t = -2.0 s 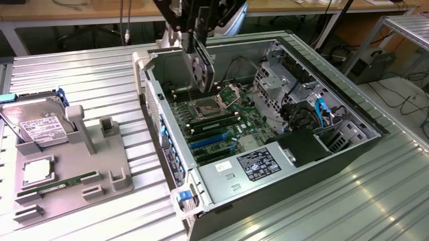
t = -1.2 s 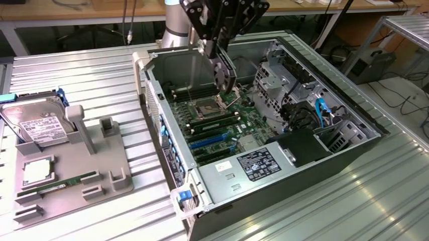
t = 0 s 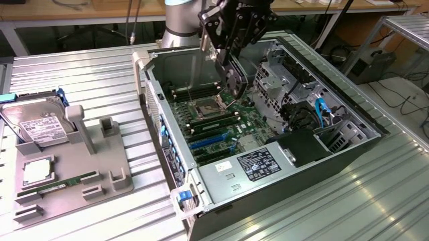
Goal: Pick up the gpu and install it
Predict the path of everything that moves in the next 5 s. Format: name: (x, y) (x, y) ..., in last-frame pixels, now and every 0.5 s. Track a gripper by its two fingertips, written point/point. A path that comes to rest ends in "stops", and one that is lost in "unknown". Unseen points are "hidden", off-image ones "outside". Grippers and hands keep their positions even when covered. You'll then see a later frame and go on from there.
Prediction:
graphics card with black fan: (227, 68) (232, 70) (235, 72) (237, 75) stops
gripper: (231, 62)/(223, 63) (236, 65)/(228, 66) (238, 68)/(231, 70) (240, 71)/(233, 72) (240, 71)/(233, 72) (240, 71)/(233, 72) (240, 71)/(233, 72) (245, 71)/(238, 72) (246, 73)/(240, 75) stops

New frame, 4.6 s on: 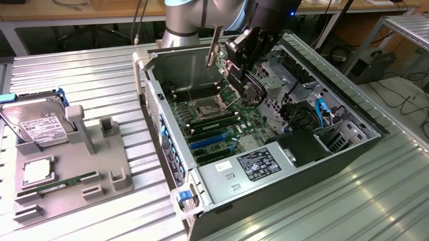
graphics card with black fan: (239, 75) (238, 75) (237, 77) (236, 78) (235, 80) (234, 81) (233, 82) (232, 83) (231, 85) (230, 86) (229, 89)
gripper: (244, 74)/(239, 77) (244, 75)/(239, 78) (243, 76)/(238, 79) (242, 76)/(238, 80) (241, 77)/(238, 82) (240, 78)/(238, 83) (240, 79)/(239, 84) (239, 80)/(239, 86) (238, 81)/(239, 87) stops

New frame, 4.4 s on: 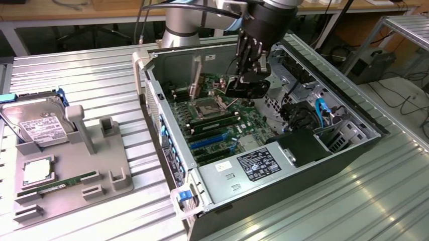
graphics card with black fan: (231, 86) (229, 89) (227, 92) (226, 95) (223, 100) (220, 106) (218, 110) (214, 116) (214, 119) stops
gripper: (238, 82)/(240, 88) (237, 84)/(240, 90) (236, 86)/(240, 91) (233, 89)/(236, 95) (228, 94)/(231, 100) (226, 100)/(229, 106) (222, 105)/(225, 111) (220, 111)/(223, 117) (219, 115)/(222, 121) stops

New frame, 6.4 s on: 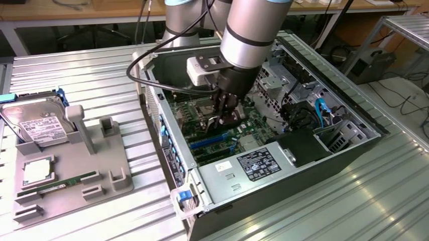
graphics card with black fan: (211, 125) (211, 125) (211, 126) (211, 127) (210, 127) (210, 129) (209, 130) (208, 131) stops
gripper: (216, 120)/(219, 126) (215, 123)/(218, 128) (215, 123)/(218, 128) (215, 123)/(218, 129) (215, 124)/(218, 129) (214, 125)/(217, 130) (214, 126)/(217, 131) (213, 127)/(216, 133) stops

